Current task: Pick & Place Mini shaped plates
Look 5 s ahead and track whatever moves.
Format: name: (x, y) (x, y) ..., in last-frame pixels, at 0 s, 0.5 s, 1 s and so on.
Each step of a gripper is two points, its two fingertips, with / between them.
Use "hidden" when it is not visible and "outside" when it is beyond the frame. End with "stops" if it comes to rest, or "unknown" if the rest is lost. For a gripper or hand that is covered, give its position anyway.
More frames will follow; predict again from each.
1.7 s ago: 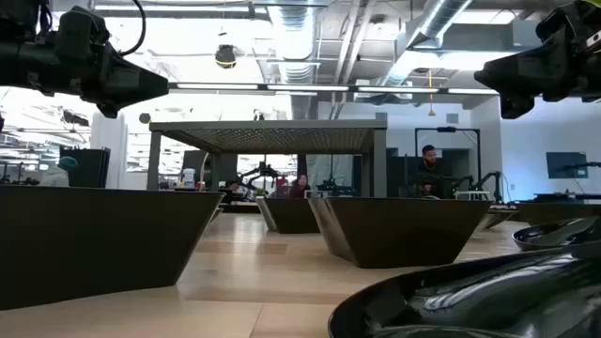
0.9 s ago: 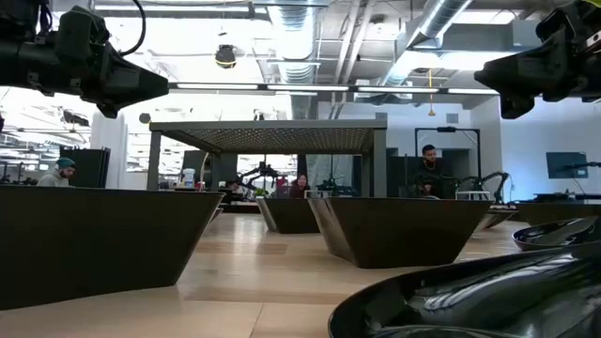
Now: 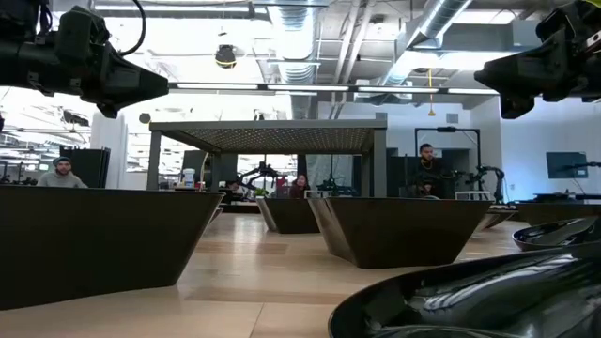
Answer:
robot's left gripper: (167, 90)/(166, 84) (167, 90)/(166, 84) (167, 90)/(166, 84) (167, 90)/(166, 84) (167, 90)/(166, 84) (167, 90)/(166, 84) (168, 66)/(167, 60) (174, 2)/outside (197, 12)/(195, 3) (195, 26)/(193, 19) (196, 25)/(193, 18)
robot's right gripper: (481, 70)/(474, 77) (481, 70)/(475, 77) (481, 70)/(474, 77) (481, 70)/(474, 77) (481, 70)/(475, 77) (480, 68)/(473, 76) (483, 22)/(477, 31) (456, 27)/(451, 40) (425, 72)/(429, 83) (457, 198)/(463, 190) (472, 228)/(475, 220)

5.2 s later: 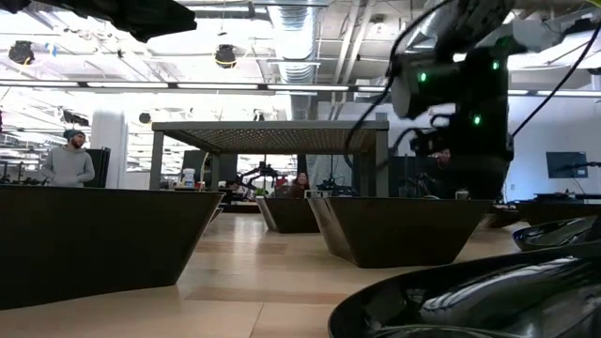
small black shallow dish: (491, 217) (418, 81) (388, 99) (357, 117) (350, 121) stops
black hexagonal mini bowl: hidden hidden hidden hidden hidden hidden hidden hidden hidden (236, 52) (252, 77)
robot's left gripper: (196, 25)/(193, 18) (196, 24)/(193, 17) (196, 24)/(193, 17) (196, 24)/(193, 17) (195, 21)/(191, 9) (203, 63)/(194, 52) (112, 175)/(74, 166) (4, 195)/outside (9, 214)/(6, 214) (152, 65)/(152, 65) (267, 86)/(266, 86)
robot's right gripper: (481, 218)/(481, 218) (406, 70)/(406, 70) (356, 110)/(356, 109) (352, 123)/(353, 121) (335, 53)/(335, 53) (394, 85)/(395, 85) (382, 60)/(379, 65) (379, 61)/(376, 65) (373, 66)/(371, 69) stops

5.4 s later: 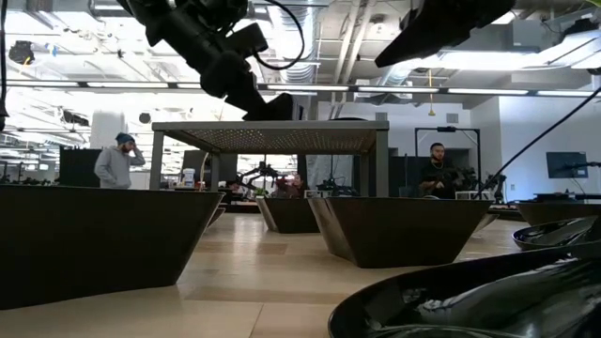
black teardrop mini plate: hidden hidden hidden hidden hidden hidden (180, 53) (203, 102) hidden hidden hidden
robot's left gripper: (271, 119)/(271, 119) (272, 115)/(271, 116) (255, 36)/(252, 32) (25, 100)/(3, 79) outside outside (132, 47)/(132, 47) (195, 115)/(195, 115) (201, 125)/(201, 125) (212, 114)/(212, 112) (117, 64)/(106, 49)
robot's right gripper: (379, 59)/(376, 63) (379, 59)/(376, 62) (380, 59)/(375, 62) (378, 57)/(374, 59) (363, 29)/(359, 32) (358, 26)/(355, 28) stops

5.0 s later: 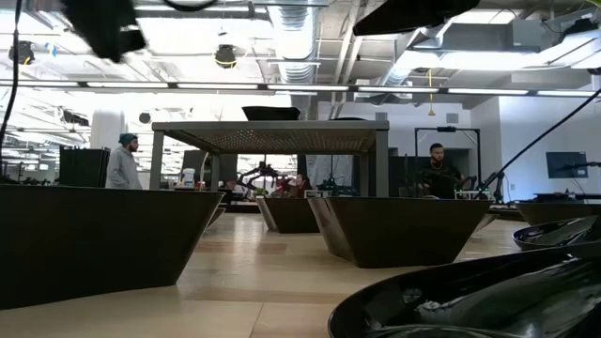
black teardrop mini plate: hidden hidden hidden hidden hidden hidden hidden hidden (156, 93) (208, 101) (217, 109)
robot's left gripper: (117, 64)/(106, 49) outside outside outside outside outside outside outside (163, 80)/(163, 80) (208, 117)/(209, 117) (214, 109)/(214, 109)
robot's right gripper: (355, 28)/(353, 30) outside outside outside/(322, 0) outside outside outside outside (319, 6)/(320, 10) (321, 26)/(322, 31) (322, 33)/(323, 39)

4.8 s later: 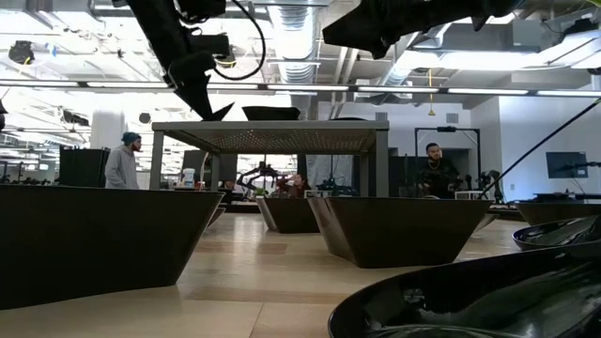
black teardrop mini plate: (216, 115) (221, 108) (233, 109) (245, 111) (240, 113) (226, 112) (212, 111) (216, 119) (213, 120) (208, 118) (208, 118)
robot's left gripper: (210, 120)/(210, 120) (223, 115)/(223, 115) (238, 92)/(238, 92) (247, 107)/(247, 107) (235, 115)/(235, 115) (217, 116)/(217, 116) (215, 108)/(215, 108) (210, 117)/(215, 116) (213, 120)/(215, 119) (216, 114)/(216, 114) (208, 125)/(209, 125)

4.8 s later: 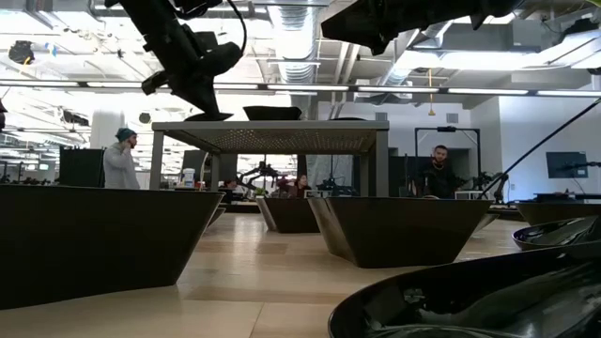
robot's left gripper: (215, 115)/(215, 115) (212, 123)/(216, 122) (214, 117)/(218, 117) (185, 112)/(185, 112) (183, 134)/(183, 134) (199, 133)/(199, 133) (208, 77)/(208, 77) (99, 115)/(92, 107) outside outside (24, 190)/(24, 190)

